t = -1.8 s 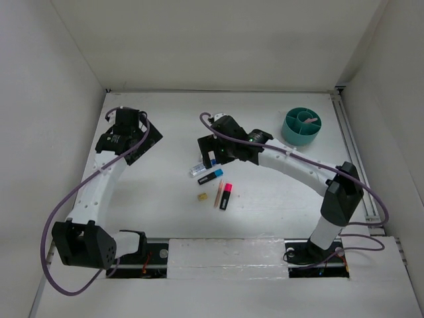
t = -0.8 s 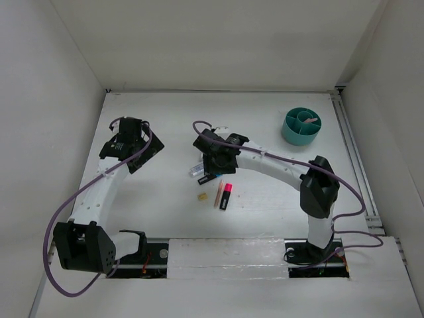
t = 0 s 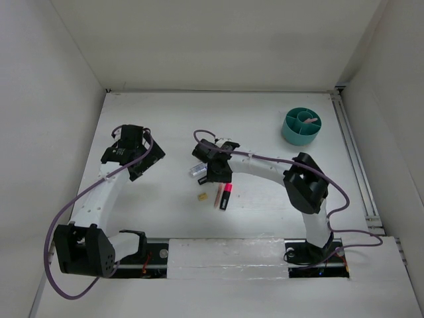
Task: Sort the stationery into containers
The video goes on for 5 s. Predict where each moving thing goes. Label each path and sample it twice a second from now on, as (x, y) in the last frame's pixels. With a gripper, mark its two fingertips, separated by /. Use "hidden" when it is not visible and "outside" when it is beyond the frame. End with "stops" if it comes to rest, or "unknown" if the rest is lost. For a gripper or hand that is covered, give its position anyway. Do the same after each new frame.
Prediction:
orange highlighter pen: (219, 194) (219, 194) (217, 194) (213, 189) (230, 135) (268, 103) (302, 76) (307, 101) (308, 111) (305, 114) (305, 116)
robot's left gripper: (141, 172)/(161, 157) (141, 173)/(161, 158) (141, 173)/(161, 158) (140, 173)/(161, 158) (139, 173)/(160, 159) (142, 173)/(162, 160) (147, 170)/(167, 157) (150, 170)/(171, 158) (154, 173)/(175, 161) stops
robot's right gripper: (214, 180)/(224, 181) (214, 185)/(223, 185) (217, 185)/(219, 185) (213, 180)/(215, 180) (232, 123)/(233, 123) (293, 77)/(294, 77) (307, 62)/(309, 63) (316, 87)/(317, 88) (317, 95)/(318, 95) (313, 98)/(314, 99) (310, 102)/(311, 103)

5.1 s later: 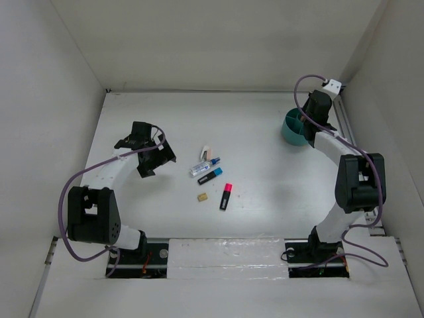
robot's left gripper: (154, 172)/(174, 161) (154, 172)/(174, 161) (152, 166)/(173, 154) (147, 155)/(168, 142) (137, 155)/(156, 138) (130, 156)/(149, 139) (134, 159)/(152, 141) stops
robot's right gripper: (310, 102)/(312, 103) (307, 103)/(316, 107) (307, 62)/(327, 69) (234, 102)/(256, 100) (206, 175)/(223, 167) (198, 205)/(212, 196) (202, 204)/(213, 197) (202, 205)/(213, 195) (209, 200)/(217, 186) (202, 201)/(207, 186) (201, 201)/(205, 188)

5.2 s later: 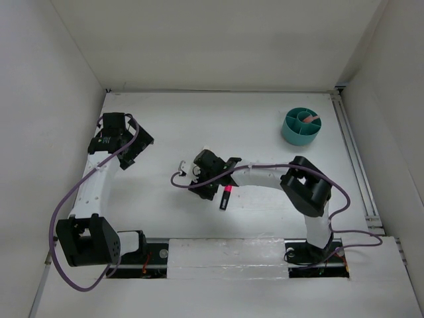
robot's left gripper: (133, 160)/(151, 142) (134, 160)/(152, 142) (134, 161)/(152, 143) (134, 160)/(152, 143) (138, 159)/(157, 143) (141, 159)/(159, 144) stops
robot's right gripper: (202, 198)/(205, 188) (202, 195)/(203, 191) (197, 181)/(199, 177) (275, 97)/(280, 97) (318, 92)/(322, 93) (325, 105)/(329, 106) (317, 114)/(321, 116) (315, 116)/(319, 118) (314, 116)/(318, 117) (313, 115)/(319, 118) (323, 89)/(335, 95)

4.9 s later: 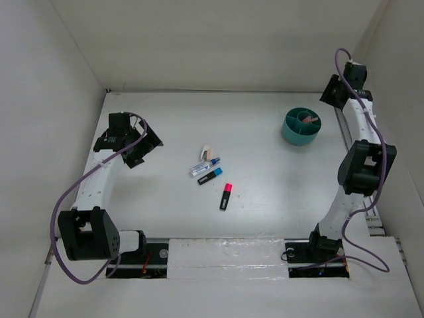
robot's left gripper: (143, 159)/(162, 144) (143, 161)/(162, 145) (139, 163)/(158, 147) (146, 162)/(165, 148) (185, 143)/(208, 140) (193, 149)/(213, 150) (193, 153)/(212, 153) (195, 152)/(212, 153) (188, 161)/(206, 162) (187, 163)/(205, 164) (192, 155)/(211, 157)
robot's right gripper: (322, 98)/(329, 102) (292, 77)/(312, 83) (204, 130)/(222, 130) (204, 139)/(221, 140) (244, 107)/(263, 114) (254, 119)/(272, 125) (252, 119)/(270, 124) (250, 119)/(269, 125) (248, 118)/(266, 124) (244, 120)/(262, 125) (244, 120)/(263, 125)

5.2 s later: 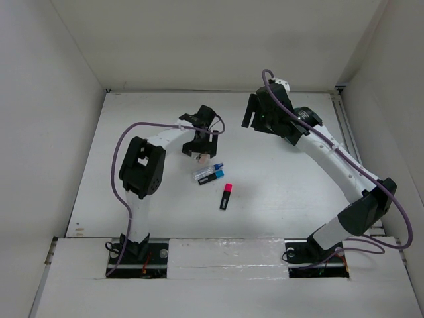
pink and white mini stapler: (201, 156) (201, 156) (200, 156) (206, 142) (213, 124) (223, 120) (225, 122) (225, 123) (225, 123) (230, 122) (259, 114)
robot's left gripper: (193, 155)/(211, 157) (195, 159)/(207, 160) (197, 159)/(204, 160) (200, 159)/(206, 160) (207, 138)/(213, 138) (221, 129)/(226, 131) (223, 131)/(227, 133) (223, 131)/(227, 133) (221, 131)/(226, 133) (214, 129)/(229, 136) (203, 125)/(225, 131)
robot's right gripper: (244, 120)/(263, 125) (244, 120)/(263, 125) (244, 120)/(263, 125) (244, 119)/(262, 123) (252, 108)/(268, 114) (229, 108)/(242, 114) (218, 114)/(229, 119) (222, 116)/(229, 118) (222, 118)/(227, 119) (222, 121)/(228, 122) (260, 101)/(266, 103)

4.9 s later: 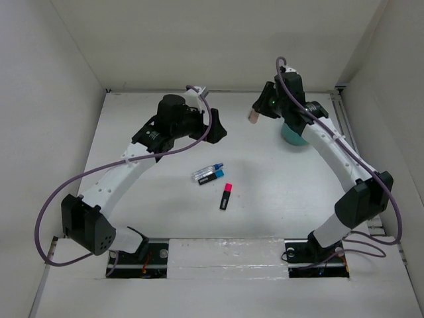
pink and white mini stapler: (254, 115) (285, 110) (297, 106) (299, 107) (297, 109) (295, 114) (294, 117) hidden hidden hidden hidden
robot's left gripper: (205, 125)/(226, 132) (199, 126)/(221, 130) (198, 130)/(220, 134) (200, 130)/(222, 135) (201, 131)/(222, 136) (202, 132)/(223, 137) (198, 130)/(220, 134) (195, 139)/(217, 142) (196, 158)/(217, 160) (187, 168)/(208, 171) (188, 164)/(210, 168)
robot's right gripper: (254, 106)/(259, 108) (289, 99)/(294, 102) (303, 96)/(308, 99) (303, 98)/(308, 101) (300, 100)/(305, 103) (297, 102)/(308, 107) (292, 92)/(307, 99) (267, 97)/(285, 102) (267, 128)/(283, 132) (259, 133)/(276, 136) (253, 135)/(269, 138)

